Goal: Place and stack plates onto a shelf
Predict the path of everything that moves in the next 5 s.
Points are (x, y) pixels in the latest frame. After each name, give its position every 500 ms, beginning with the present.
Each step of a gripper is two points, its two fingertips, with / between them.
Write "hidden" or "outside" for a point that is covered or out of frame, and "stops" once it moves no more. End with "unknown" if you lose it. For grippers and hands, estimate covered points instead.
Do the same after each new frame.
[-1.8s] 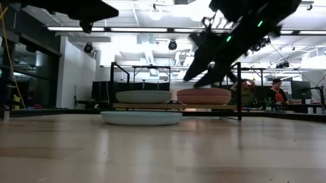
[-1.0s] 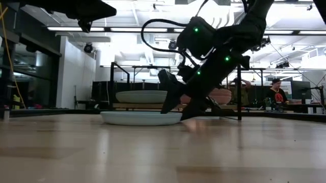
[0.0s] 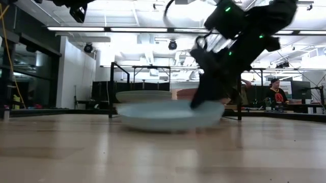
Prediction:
light blue plate: (170, 116) (163, 100) (156, 84) (151, 84) (145, 88) (145, 93) stops
robot's left gripper: outside outside outside outside outside outside outside (114, 8)/(114, 8) (107, 39)/(107, 39) (87, 39)/(87, 39) (84, 47)/(84, 47)
robot's right gripper: (192, 110)/(192, 110) (170, 65)/(170, 65) (175, 68)/(175, 68) (166, 79)/(166, 79) (163, 78)/(165, 79) (165, 71)/(173, 74) (184, 55)/(190, 60) (193, 26)/(196, 34) (197, 37)/(200, 44) (197, 38)/(200, 44) (204, 51)/(207, 55)

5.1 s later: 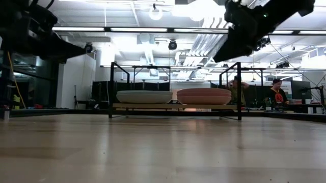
robot's left gripper: (85, 51)/(85, 51) (85, 53)/(85, 53) (86, 53)/(86, 53) (86, 53)/(86, 53) (86, 53)/(86, 53) (84, 39)/(84, 39) stops
robot's right gripper: (211, 58)/(213, 61) (237, 63)/(237, 64) (238, 57)/(238, 57) (248, 50)/(248, 50) (250, 56)/(250, 56) (254, 71)/(254, 71) (255, 64)/(255, 64) (258, 36)/(258, 36) (258, 41)/(258, 41) stops

